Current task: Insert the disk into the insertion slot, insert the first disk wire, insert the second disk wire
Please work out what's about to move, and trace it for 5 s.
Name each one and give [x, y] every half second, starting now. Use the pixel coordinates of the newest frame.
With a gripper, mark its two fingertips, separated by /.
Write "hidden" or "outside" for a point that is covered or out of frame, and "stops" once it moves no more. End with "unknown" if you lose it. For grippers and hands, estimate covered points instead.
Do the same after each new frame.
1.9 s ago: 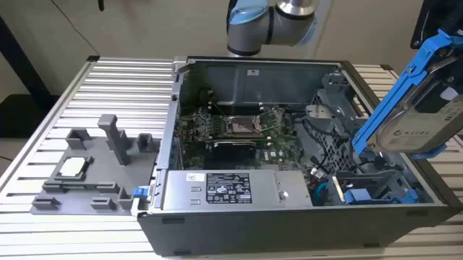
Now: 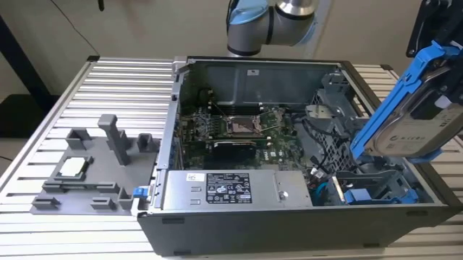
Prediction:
hard disk in blue caddy: [425, 108] [422, 113] [419, 118] [416, 122] [414, 126] [413, 129] [411, 133] [408, 136] [405, 139] [403, 143] [402, 146]
gripper: [408, 102]/[420, 116] [406, 107]/[418, 120] [403, 112]/[415, 125] [401, 115]/[412, 129] [399, 119]/[411, 133] [398, 122]/[409, 136] [396, 125]/[406, 139] [394, 128]/[404, 142] [390, 132]/[401, 146] [388, 135]/[398, 149] [388, 138]/[398, 152]

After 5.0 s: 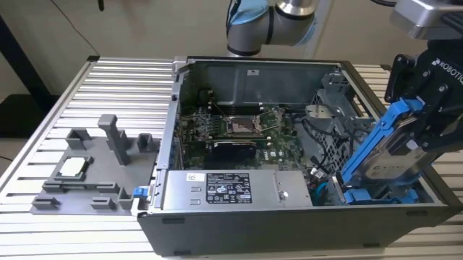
hard disk in blue caddy: [402, 146] [400, 149] [397, 151] [394, 153] [391, 155] [388, 159] [385, 162] [383, 165] [383, 165] [377, 174] [367, 190]
gripper: [388, 138]/[398, 152] [387, 141]/[397, 155] [385, 143]/[394, 157] [382, 145]/[391, 158] [379, 148]/[387, 161] [376, 152]/[384, 165] [373, 156]/[381, 169] [370, 159]/[378, 172] [370, 159]/[378, 172] [370, 158]/[378, 172] [368, 154]/[381, 176]

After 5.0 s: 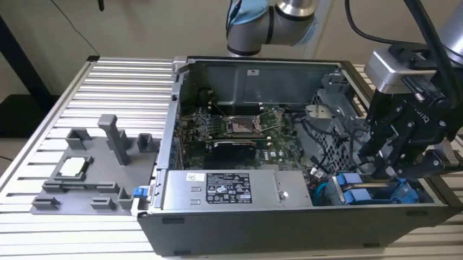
gripper: [368, 154]/[381, 176] [369, 153]/[382, 175] [372, 150]/[385, 172] [374, 147]/[387, 168] [377, 140]/[389, 161] [376, 133]/[387, 155] [383, 133]/[394, 154] [390, 132]/[402, 153] [396, 131]/[407, 152] stops

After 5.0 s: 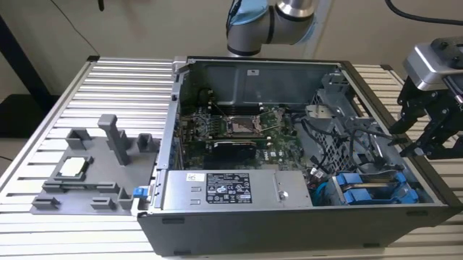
gripper: [396, 131]/[408, 152] [397, 134]/[406, 150] [400, 139]/[403, 145] [400, 139]/[403, 145] [400, 139]/[403, 145] [402, 145]/[405, 150] [397, 148]/[400, 153] [391, 152]/[395, 157] [392, 156]/[395, 161] stops

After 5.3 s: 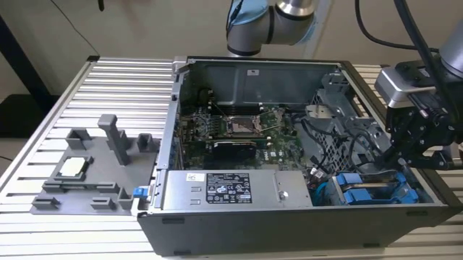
gripper: [391, 159]/[394, 164] [391, 163]/[394, 168] [390, 166]/[394, 170] [390, 166]/[393, 171] [389, 167]/[392, 172] [388, 168]/[391, 173] stops

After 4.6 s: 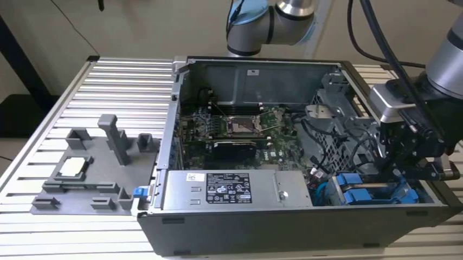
gripper: [387, 171]/[390, 176] [386, 171]/[390, 176] [386, 170]/[390, 176] [385, 169]/[391, 178] [388, 166]/[394, 175] [392, 160]/[399, 169] [397, 154]/[404, 163] [402, 148]/[409, 157] [401, 146]/[408, 155] [395, 137]/[401, 147] [389, 131]/[395, 140]

